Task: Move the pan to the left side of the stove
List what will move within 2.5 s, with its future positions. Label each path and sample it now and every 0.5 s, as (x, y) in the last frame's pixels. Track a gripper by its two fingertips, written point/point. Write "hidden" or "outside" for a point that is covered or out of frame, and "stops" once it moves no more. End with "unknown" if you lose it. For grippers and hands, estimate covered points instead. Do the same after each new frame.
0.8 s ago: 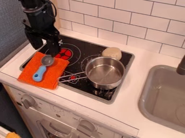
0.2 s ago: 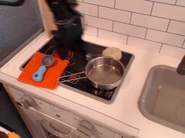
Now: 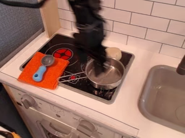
steel pan with wire handle: (103, 73) (105, 74) (105, 75) (93, 60) (81, 44) (72, 32)
black robot gripper: (82, 62)/(99, 74) (102, 82)/(117, 98) (110, 87)/(115, 95) (100, 69)/(104, 76) (90, 51)/(93, 57) (82, 36)/(84, 41)

